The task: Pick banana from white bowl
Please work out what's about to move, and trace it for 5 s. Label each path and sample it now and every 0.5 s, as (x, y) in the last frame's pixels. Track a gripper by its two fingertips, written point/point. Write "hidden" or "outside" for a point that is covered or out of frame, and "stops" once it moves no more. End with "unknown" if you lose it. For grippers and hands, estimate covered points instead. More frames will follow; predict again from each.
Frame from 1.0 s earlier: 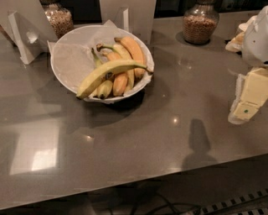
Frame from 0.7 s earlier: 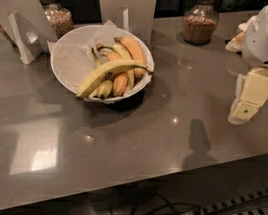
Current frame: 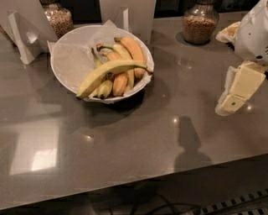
large yellow banana with sticker: (108, 71) (108, 71) (108, 71) (108, 71) (108, 71) (108, 71) (108, 71) (108, 71) (108, 71) (106, 69) (107, 65)
robot gripper with cream fingers: (221, 112)/(217, 38) (197, 96)/(195, 23) (171, 86)/(166, 17) (149, 83)/(140, 18) (138, 84)/(126, 21) (129, 84)/(113, 23) (118, 85)/(103, 35) (111, 86)/(99, 50) (111, 87)/(101, 61) (109, 77)/(103, 60) (111, 73)/(104, 56)

